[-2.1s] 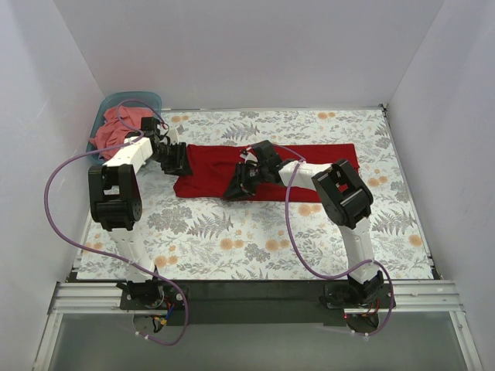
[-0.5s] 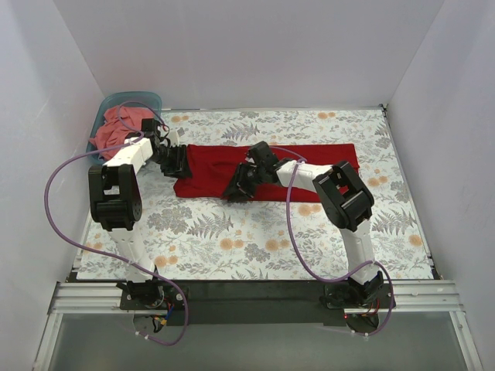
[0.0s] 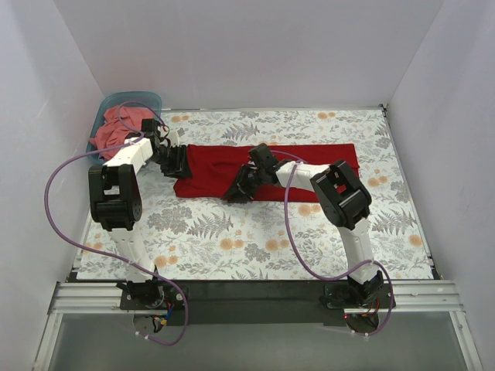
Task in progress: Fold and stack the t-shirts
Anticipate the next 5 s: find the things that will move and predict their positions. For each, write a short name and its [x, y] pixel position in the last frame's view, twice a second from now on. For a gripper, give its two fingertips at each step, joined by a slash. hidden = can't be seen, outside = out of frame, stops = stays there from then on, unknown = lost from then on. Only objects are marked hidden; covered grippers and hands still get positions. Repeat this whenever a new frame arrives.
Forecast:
robot's left gripper: [186, 178]/[193, 177] [186, 179]/[194, 177] [187, 177]/[195, 175] [191, 179]/[199, 177] [193, 184]/[201, 182] [190, 184]/[199, 183] [194, 181]/[198, 180] [194, 166]/[196, 166] [191, 183]/[197, 182] [194, 185]/[198, 184] [196, 169]/[197, 169]
robot's right gripper: [224, 197]/[228, 200] [226, 198]/[226, 198] [227, 184]/[227, 184] [234, 183]/[234, 183] [234, 183]/[234, 183] [234, 184]/[234, 184] [234, 184]/[234, 184] [233, 176]/[233, 176] [234, 178]/[234, 178] [234, 179]/[234, 179] [232, 174]/[232, 174]

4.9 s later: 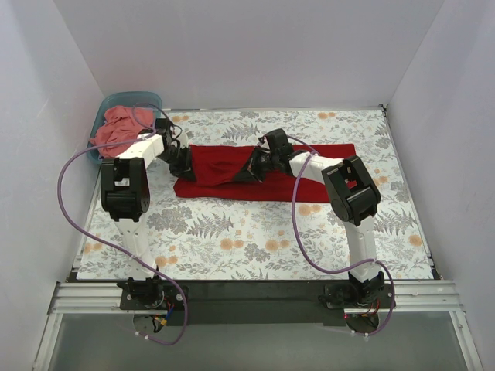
dark red t-shirt: [269, 173] [268, 172] [268, 172] [269, 173] [269, 173] [269, 173] [269, 173] [269, 171] [272, 170] [267, 181] [265, 188]
robot's left gripper: [195, 181]/[197, 180] [196, 145]/[197, 145] [201, 149]/[202, 148] [195, 161]/[197, 160] [192, 170]/[196, 169] [204, 159]/[208, 159] [213, 176]/[216, 176] [213, 171]/[216, 171] [218, 139]/[223, 140] [214, 120]/[221, 121] [215, 131]/[220, 131]
robot's right gripper: [234, 178]/[234, 178] [234, 168]/[234, 168] [237, 167]/[237, 167] [238, 179]/[238, 179] [235, 180]/[239, 185] [255, 166]/[259, 167] [324, 175]/[328, 173] [332, 166]/[334, 165] [323, 204]/[325, 203] [312, 189]/[313, 188] [311, 206]/[311, 206]

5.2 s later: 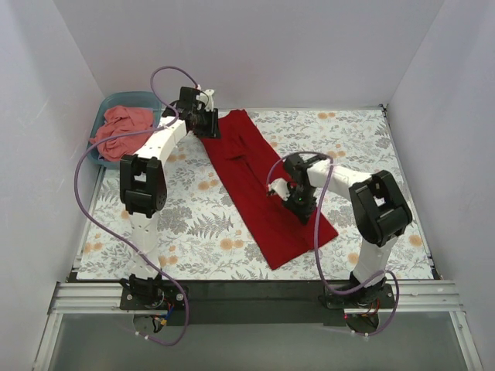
dark red t-shirt: [264, 191] [255, 205] [252, 188] [251, 186] [251, 185] [251, 185] [251, 185] [251, 185] [251, 185] [251, 183] [251, 173]
robot's left gripper: [216, 137]/[221, 137] [224, 163]/[228, 163] [232, 146]/[237, 147] [224, 132]/[241, 136] [214, 123]/[230, 140] [219, 233]/[219, 256] [219, 241]/[219, 258] [220, 247]/[220, 261] [224, 244]/[224, 246] [225, 249]/[225, 251] [226, 194]/[226, 196]
robot's right gripper: [304, 223]/[304, 223] [264, 208]/[265, 207] [279, 161]/[279, 161] [273, 150]/[279, 144] [281, 141]/[292, 114] [287, 255]/[282, 237] [284, 256]/[280, 244] [281, 254]/[279, 247] [280, 246]/[280, 246] [282, 249]/[282, 249] [279, 199]/[279, 199]

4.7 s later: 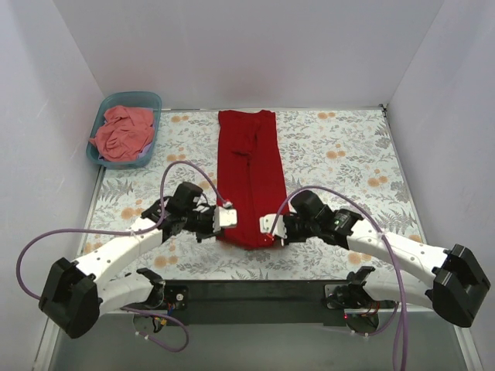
dark red t-shirt: [251, 182] [251, 169] [250, 164] [250, 161] [250, 161] [250, 161] [250, 161] [250, 161] [250, 161] [249, 158] [249, 164]
robot's left gripper: [224, 233]/[224, 235] [226, 185]/[226, 186] [224, 164]/[224, 166] [223, 161]/[224, 163] [220, 150]/[224, 160] [219, 173]/[222, 184] [224, 201]/[226, 210] [223, 203]/[224, 212] [224, 204]/[224, 210] [224, 201]/[224, 202] [221, 186]/[221, 187]
robot's right gripper: [280, 234]/[280, 234] [278, 189]/[278, 189] [273, 166]/[273, 166] [272, 163]/[272, 163] [271, 160]/[271, 150] [276, 164]/[276, 159] [278, 204]/[277, 200] [280, 209]/[279, 203] [279, 206]/[278, 203] [280, 202]/[280, 202] [282, 191]/[282, 191]

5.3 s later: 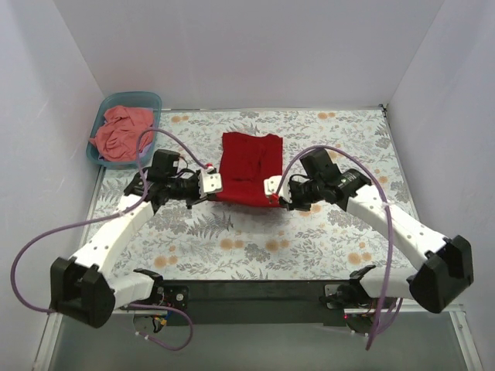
dark red t-shirt: [250, 171] [251, 194] [250, 193] [249, 216] [249, 223] [249, 223] [249, 223] [248, 223] [248, 222] [248, 222] [248, 218]
robot's left gripper: [217, 195]/[217, 197] [223, 166]/[223, 167] [226, 176]/[226, 177] [223, 192]/[225, 203] [242, 193]/[242, 201] [248, 199]/[248, 207] [249, 205]/[248, 212] [247, 210]/[247, 212] [246, 209]/[246, 211] [246, 199]/[246, 202] [248, 186]/[248, 188]
robot's right gripper: [282, 205]/[282, 205] [284, 184]/[284, 184] [280, 184]/[280, 184] [278, 207]/[278, 203] [265, 183]/[265, 183] [261, 187]/[261, 187] [262, 189]/[262, 189] [261, 192]/[261, 192] [251, 196]/[251, 196] [249, 207]/[249, 206] [249, 207]/[249, 207]

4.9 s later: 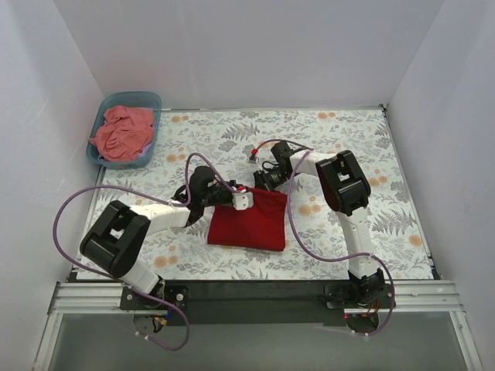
robot's left gripper: [247, 187]/[248, 189] [246, 188]/[246, 190] [246, 189]/[247, 191] [248, 185]/[248, 187] [248, 180]/[249, 183] [248, 178]/[249, 180] [248, 175]/[249, 180] [239, 142]/[247, 159] [215, 152]/[224, 158] [218, 172]/[226, 174] [221, 177]/[226, 177]
robot's right gripper: [249, 207]/[249, 207] [248, 199]/[248, 199] [249, 196]/[249, 196] [249, 199]/[250, 198] [249, 202]/[249, 202] [251, 197]/[252, 194] [254, 187]/[260, 178] [270, 160]/[280, 146] [279, 170]/[286, 162] [280, 187]/[288, 180] [281, 186]/[285, 183]

